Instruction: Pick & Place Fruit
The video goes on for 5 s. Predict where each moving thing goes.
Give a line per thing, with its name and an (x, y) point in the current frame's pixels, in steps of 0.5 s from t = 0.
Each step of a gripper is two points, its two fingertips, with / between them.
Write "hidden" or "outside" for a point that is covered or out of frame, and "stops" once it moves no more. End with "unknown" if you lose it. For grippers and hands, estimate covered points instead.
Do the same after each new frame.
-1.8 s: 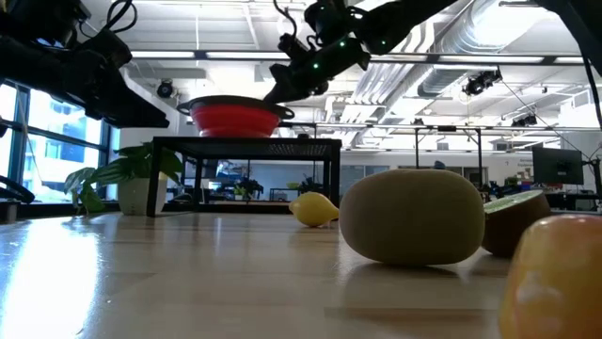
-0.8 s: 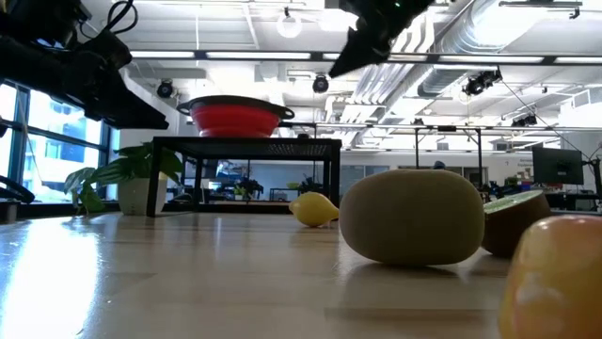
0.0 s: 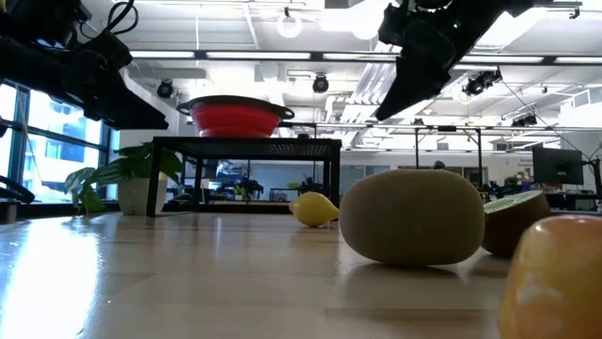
robot's right gripper: (376, 117)/(376, 117) (372, 111)/(372, 111) (376, 106)/(376, 106) (392, 136)/(392, 136) (398, 152)/(394, 154) (403, 184)/(399, 181) (398, 198)/(392, 194) (403, 208)/(397, 204) (403, 224)/(394, 216) (402, 228)/(395, 220) (403, 228)/(396, 221)

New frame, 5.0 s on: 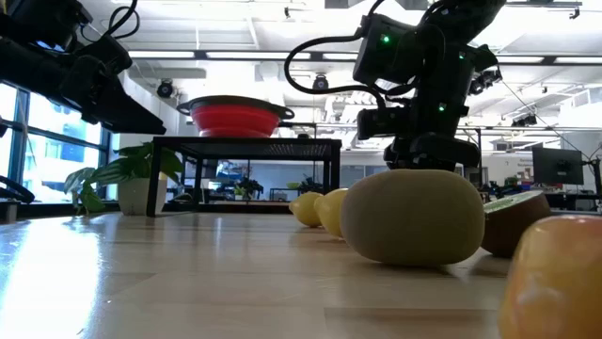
dark red fruit: hidden hidden (314, 76) (295, 35) (282, 18) (266, 37) (260, 95) hidden hidden hidden hidden
yellow lemon: (341, 213) (339, 213) (337, 214) (334, 214) (340, 213) (350, 212) (357, 211) hidden hidden hidden hidden
robot's right gripper: (403, 228)/(396, 221) (376, 181)/(373, 178) (307, 85)/(316, 87) (281, 31)/(293, 36) (281, 16)/(292, 23) (247, 30)/(258, 34) (250, 92)/(262, 94) (255, 101)/(267, 102) (256, 71)/(269, 72) (279, 57)/(284, 58) (272, 52)/(273, 52)

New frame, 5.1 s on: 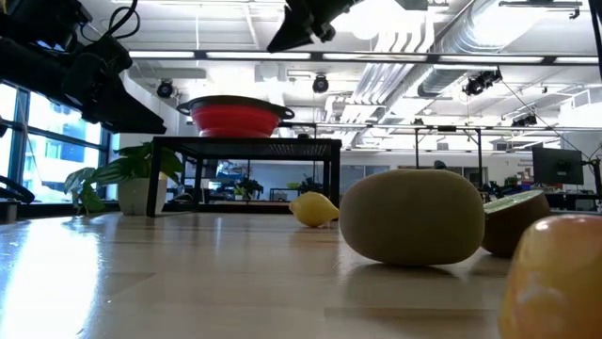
yellow lemon: hidden hidden (498, 212) (522, 212) (567, 214) stops
robot's right gripper: (271, 49)/(271, 50) (260, 50)/(260, 50) (305, 30)/(305, 30) (365, 3)/(365, 3) (429, 69)/(429, 70) (492, 127)/(492, 127) (487, 142)/(487, 142) (506, 169)/(506, 169) (532, 165)/(532, 165) (542, 170)/(546, 160) (541, 171)/(552, 160)

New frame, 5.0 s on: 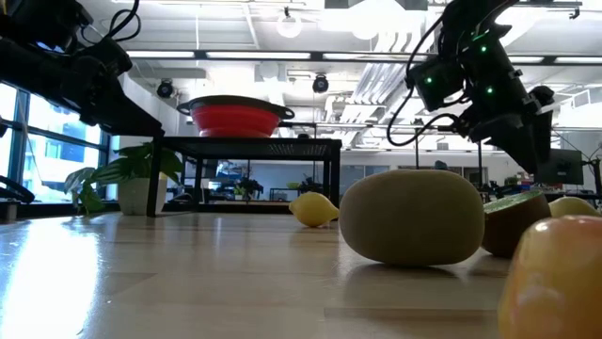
robot's right gripper: (541, 171)/(552, 160) (510, 178)/(520, 178) (473, 162)/(472, 170) (403, 105)/(403, 105) (415, 110)/(415, 110) (405, 109)/(411, 113) (390, 109)/(423, 125) (387, 129)/(422, 139) (392, 161)/(426, 164) (396, 195)/(431, 193) (401, 216)/(435, 210)

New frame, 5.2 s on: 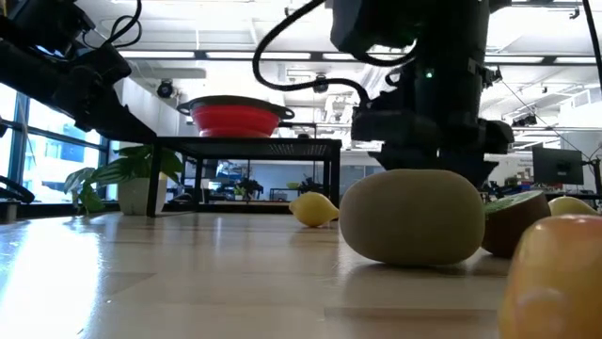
small orange fruit: hidden hidden hidden hidden (297, 97) (269, 48) (263, 25) (255, 47) (248, 65) hidden hidden
robot's right gripper: (413, 235)/(445, 227) (399, 234)/(433, 228) (402, 233)/(426, 228) (388, 211)/(411, 211) (299, 114)/(322, 132) (253, 36)/(268, 56) outside/(272, 14) (244, 42)/(259, 52) (241, 72)/(256, 78) (250, 90)/(265, 94) (248, 90)/(267, 95)

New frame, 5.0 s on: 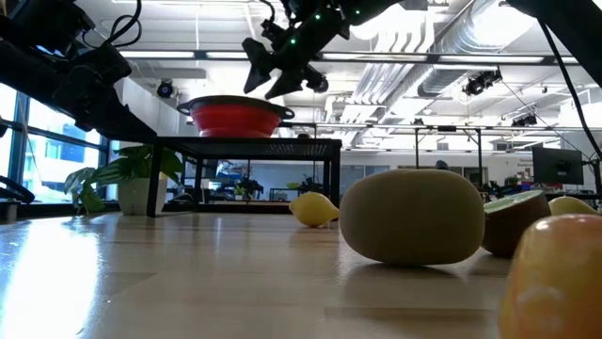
robot's right gripper: (248, 90)/(267, 95) (257, 46)/(272, 54) (283, 17)/(291, 23) (324, 22)/(327, 25) (418, 15)/(420, 16) (493, 40)/(493, 40) outside outside outside outside outside

